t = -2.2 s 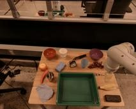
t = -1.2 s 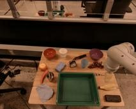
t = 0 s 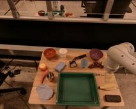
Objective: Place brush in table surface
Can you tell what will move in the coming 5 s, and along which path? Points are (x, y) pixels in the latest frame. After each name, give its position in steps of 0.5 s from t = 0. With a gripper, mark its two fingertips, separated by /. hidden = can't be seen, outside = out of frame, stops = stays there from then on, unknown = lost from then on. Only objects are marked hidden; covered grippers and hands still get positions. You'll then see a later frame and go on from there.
robot's right gripper: (106, 80)/(102, 65) (106, 80)/(102, 65) (101, 77)/(97, 62) (97, 72)/(93, 58) (90, 68)/(84, 55) (90, 68)/(84, 55) (84, 65)/(78, 53) (82, 62)/(76, 50) (82, 62)/(76, 50) (80, 60)/(75, 48) (79, 58)/(73, 46)

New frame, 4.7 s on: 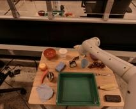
robot's right gripper: (79, 59)/(74, 47) (78, 58)/(73, 46) (78, 58)/(72, 47) (77, 57)/(72, 46) (77, 58)/(72, 48) (78, 59)/(72, 49) (78, 60)/(72, 50) (77, 60)/(71, 51) (78, 61)/(71, 51) (79, 61)/(72, 52) (79, 62)/(72, 53)

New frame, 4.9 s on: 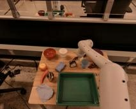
black-handled dish brush: (77, 60) (77, 60) (77, 59) (76, 59) (77, 60) (78, 59) (78, 56) (78, 53) (77, 51) (76, 51) (75, 53)
robot's right gripper: (79, 62)/(72, 53) (78, 62)/(71, 53) (76, 61)/(71, 55) (75, 62)/(71, 57) (74, 61)/(72, 58) (75, 59)/(73, 56) (75, 56)/(73, 53) (75, 52)/(73, 49) (74, 50)/(72, 47) (73, 50)/(71, 47) (72, 53)/(71, 50)

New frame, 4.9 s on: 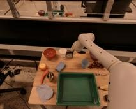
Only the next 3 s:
black-handled dish brush: (75, 53) (75, 55) (75, 57) (76, 58) (75, 58) (75, 59) (75, 60)
robot's right gripper: (73, 52)/(71, 49) (72, 55)/(70, 52) (72, 57)/(70, 54) (73, 58)/(71, 55) (74, 60)/(70, 53) (76, 61)/(69, 52) (76, 61)/(69, 52)

